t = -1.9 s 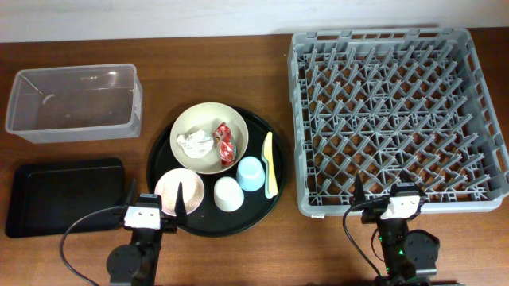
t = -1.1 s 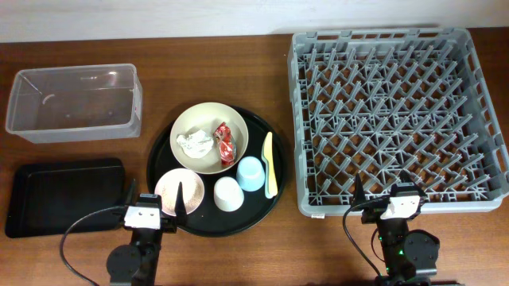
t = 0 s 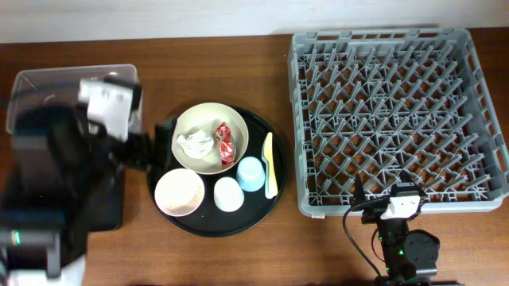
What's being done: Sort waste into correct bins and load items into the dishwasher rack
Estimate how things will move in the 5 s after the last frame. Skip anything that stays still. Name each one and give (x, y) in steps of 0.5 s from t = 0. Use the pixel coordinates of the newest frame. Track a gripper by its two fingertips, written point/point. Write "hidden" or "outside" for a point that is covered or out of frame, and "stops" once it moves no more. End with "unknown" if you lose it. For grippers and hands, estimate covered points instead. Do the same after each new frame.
crumpled white napkin: (196, 144) (196, 144) (196, 144) (196, 144) (199, 106) (100, 98) hidden hidden hidden (93, 118) (93, 118)
robot's left gripper: (125, 109)/(178, 124) (165, 124)/(183, 126) (177, 153)/(200, 154) (184, 148)/(200, 148) (192, 126)/(192, 126) (77, 100)/(77, 100) (74, 111)/(75, 111) (52, 95)/(78, 85) (164, 92)/(188, 90) (207, 125)/(233, 129) (206, 138)/(233, 142)

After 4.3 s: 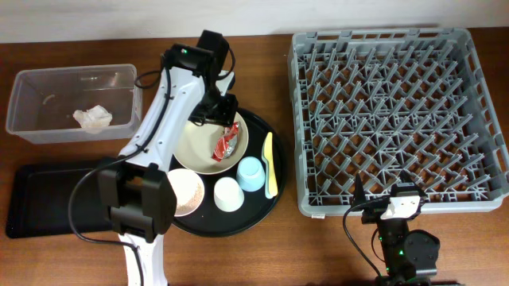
red wrapper: (226, 141) (226, 141) (225, 143) (216, 125) (141, 108) (105, 113) (115, 120) (118, 119) hidden hidden (118, 119)
robot's left gripper: (208, 120)/(230, 123) (207, 131)/(234, 135) (210, 136)/(232, 140) (224, 142)/(224, 142) (112, 83)/(112, 83) (104, 108)/(104, 108) (95, 101)/(109, 95) (112, 120)/(112, 120) (98, 90)/(98, 90) (148, 150)/(148, 150) (181, 193)/(198, 194)

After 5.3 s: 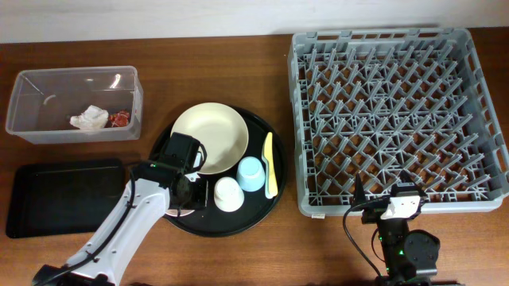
small pink bowl: (177, 192) (177, 192) (176, 193) (175, 193) (163, 189) (107, 187) (64, 185) (69, 182) (72, 178) (59, 184) (69, 177)
white rice: hidden hidden hidden hidden (164, 191) (107, 190) (63, 189) (71, 195) (77, 202) (74, 210) (75, 208)
robot's left gripper: (184, 198)/(200, 198) (191, 195)/(208, 197) (195, 198)/(203, 198) (199, 197)/(199, 197) (197, 186)/(197, 186) (149, 153)/(149, 153) (68, 165)/(68, 165) (71, 167)/(71, 167) (70, 171)/(70, 171) (53, 184)/(53, 184) (53, 177)/(53, 177)

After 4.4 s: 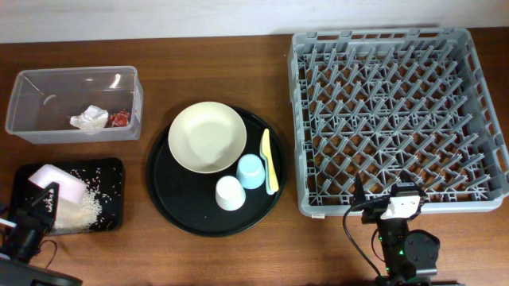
small pink bowl: (57, 185) (67, 178) (76, 171) (82, 171) (141, 168) (176, 187) (179, 191) stops
robot's left gripper: (55, 185)/(55, 185) (55, 178)/(55, 178) (60, 174)/(60, 174) (72, 151)/(72, 151) (175, 158)/(175, 158) (195, 184)/(198, 184) (174, 146)/(201, 145) (73, 140)/(114, 120) stops
robot's right gripper: (358, 175)/(401, 172) (358, 175)/(401, 172) (358, 175)/(401, 172) (358, 175)/(401, 172) (358, 175)/(401, 172) (358, 175)/(400, 172) (358, 175)/(400, 171) (358, 175)/(400, 171) (363, 164)/(410, 152) (310, 100)/(343, 91) (222, 146)/(251, 126)

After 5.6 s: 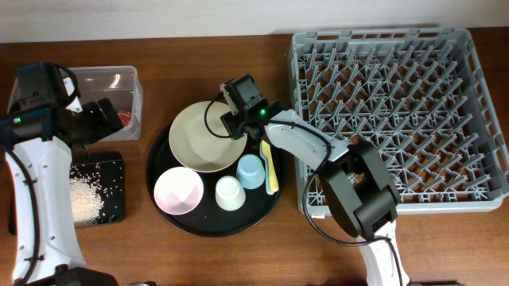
cream plate: (208, 137) (208, 137) (251, 101) (295, 64) hidden hidden (435, 58) (403, 63) (374, 73) (368, 76) (367, 77)
robot's right gripper: (227, 123)/(245, 113) (236, 120)/(242, 116) (231, 108)/(231, 108) (268, 61)/(268, 61) (501, 33)/(501, 33) (495, 30)/(496, 30) (447, 35)/(447, 35) (396, 53)/(403, 48) (319, 87)/(349, 63) (323, 93)/(325, 92) (237, 156)/(256, 143)

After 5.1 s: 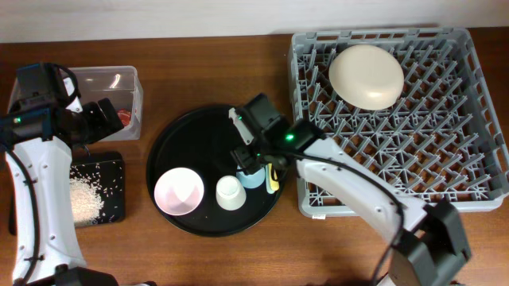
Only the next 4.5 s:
light blue cup: (251, 171) (251, 171) (252, 172) (252, 172) (252, 172) (282, 151) (319, 124) (336, 124) (348, 132) (341, 137)
robot's right gripper: (236, 158)/(256, 144) (239, 164)/(263, 151) (240, 172)/(266, 159) (239, 175)/(263, 163) (242, 173)/(261, 164) (240, 163)/(259, 154) (299, 117)/(323, 112) (346, 101)/(369, 101) (341, 125)/(363, 124) (328, 134)/(365, 133)

